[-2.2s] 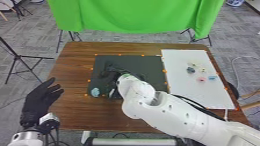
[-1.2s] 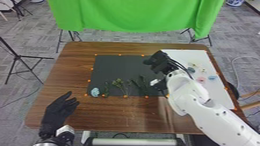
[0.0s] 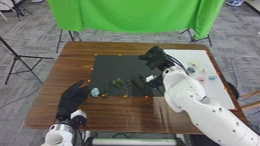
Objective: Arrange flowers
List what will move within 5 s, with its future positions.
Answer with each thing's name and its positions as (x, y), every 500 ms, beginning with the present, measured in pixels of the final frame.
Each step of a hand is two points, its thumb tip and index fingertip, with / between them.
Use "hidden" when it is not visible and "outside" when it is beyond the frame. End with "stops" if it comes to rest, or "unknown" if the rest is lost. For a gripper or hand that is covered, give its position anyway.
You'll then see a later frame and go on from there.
left robot hand: (84, 94)/(90, 90) (77, 90)/(83, 86) (72, 90)/(78, 87) (71, 90)/(77, 87) (70, 90)/(76, 87) (69, 90)/(75, 87) (69, 90)/(75, 87) (66, 90)/(72, 87) (65, 90)/(71, 87) (65, 88)/(71, 84) (68, 85)/(74, 82)
right robot hand: (147, 65)/(139, 57) (172, 66)/(165, 60) (190, 69)/(185, 66) (194, 76)/(191, 74) (195, 79)/(193, 76) (197, 81)/(195, 76) (199, 81)/(199, 77) (193, 73)/(193, 67) (173, 66)/(171, 60) (136, 64)/(134, 58) (114, 70)/(112, 64)

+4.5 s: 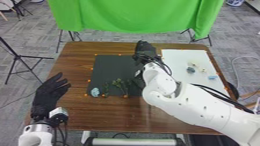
left robot hand: (65, 88)/(71, 84) (68, 85)/(74, 82) (74, 81)/(80, 77) (75, 79)/(81, 75) (75, 79)/(81, 75) (71, 83)/(77, 79) (63, 91)/(68, 87) (57, 98)/(62, 94) (60, 95)/(66, 91) (63, 92)/(69, 88) (66, 90)/(72, 86)
right robot hand: (136, 64)/(134, 58) (114, 70)/(112, 64) (112, 72)/(109, 68) (113, 76)/(109, 72) (111, 76)/(106, 71) (117, 75)/(110, 68) (134, 71)/(128, 62) (151, 69)/(147, 59) (172, 74)/(166, 61) (193, 78)/(186, 64) (211, 82)/(202, 66)

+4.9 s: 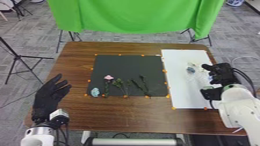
light blue flower: (212, 77) (212, 77) (212, 77) (212, 77) hidden hidden hidden hidden hidden (210, 69) (186, 64)
right robot hand: (210, 82)/(202, 66) (211, 82)/(202, 68) (211, 82)/(203, 70) (212, 82)/(203, 72) (213, 80)/(205, 72) (214, 80)/(207, 74) (213, 80)/(208, 76) (210, 83)/(209, 78) (212, 85)/(212, 80) (211, 81)/(210, 75) (187, 72)/(184, 66)

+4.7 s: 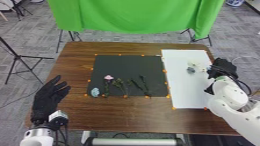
light blue flower: (210, 69) (170, 60) (131, 57) (115, 69) (116, 75) (116, 73) (118, 76) stops
left robot hand: (65, 90)/(70, 87) (62, 91)/(68, 88) (61, 91)/(66, 88) (62, 89)/(67, 85) (64, 87)/(69, 84) (65, 86)/(71, 83) (64, 86)/(70, 82) (62, 88)/(67, 85) (60, 90)/(66, 86) stops
right robot hand: (209, 77)/(208, 71) (172, 68)/(169, 62) (135, 64)/(131, 58) (119, 73)/(115, 67) (118, 78)/(115, 73) (118, 77)/(115, 71) (119, 78)/(116, 72) (123, 72)/(119, 66) (162, 73)/(158, 68) (189, 75)/(186, 70) (194, 77)/(190, 73)

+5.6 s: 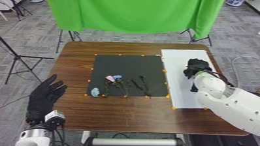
dark blue-grey flower: hidden hidden (168, 56) (128, 62) (124, 76) (124, 77) (124, 78) stops
right robot hand: (189, 78)/(185, 73) (189, 78)/(186, 73) (172, 64)/(167, 57) (132, 69)/(128, 63) (127, 79)/(123, 74) (127, 81)/(123, 75) (128, 81)/(123, 75) (155, 73)/(149, 66) (194, 64)/(188, 59) (208, 70)/(204, 68) (203, 75)/(199, 73)

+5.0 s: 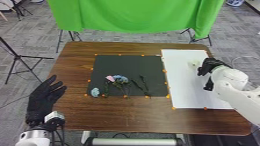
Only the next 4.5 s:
small white flower: hidden hidden hidden hidden hidden hidden hidden hidden (141, 68) (138, 73)
right robot hand: (203, 75)/(199, 73) (200, 77)/(198, 73) (179, 76)/(177, 72) (159, 75)/(156, 70) (139, 74)/(135, 69) (137, 78)/(133, 73) (138, 80)/(135, 76) (139, 78)/(136, 74) (142, 72)/(139, 69) (140, 75)/(136, 71)

